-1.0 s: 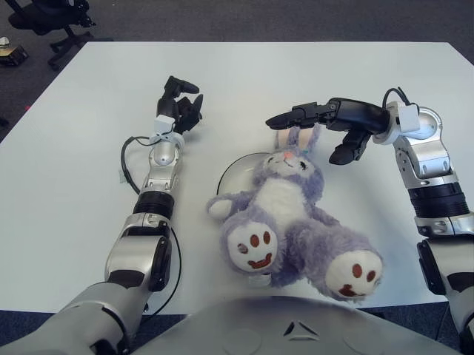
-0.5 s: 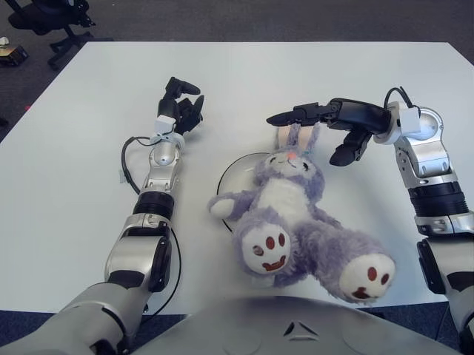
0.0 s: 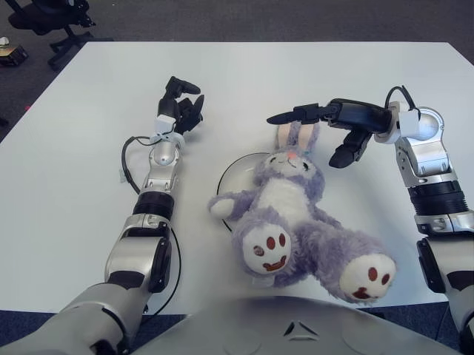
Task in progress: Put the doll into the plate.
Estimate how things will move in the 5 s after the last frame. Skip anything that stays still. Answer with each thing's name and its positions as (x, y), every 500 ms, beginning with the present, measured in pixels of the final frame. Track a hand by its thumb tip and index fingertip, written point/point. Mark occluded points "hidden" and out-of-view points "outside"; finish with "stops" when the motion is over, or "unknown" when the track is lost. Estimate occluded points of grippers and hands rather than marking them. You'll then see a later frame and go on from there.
right robot hand: (331, 164)/(267, 121) (333, 169)/(268, 123) (331, 165)/(276, 119) (330, 143)/(297, 97) (338, 118)/(331, 77) (340, 110)/(340, 79) (341, 107)/(343, 87) (342, 103)/(344, 91) (347, 97)/(343, 91) (354, 93)/(344, 94) (361, 93)/(350, 94)

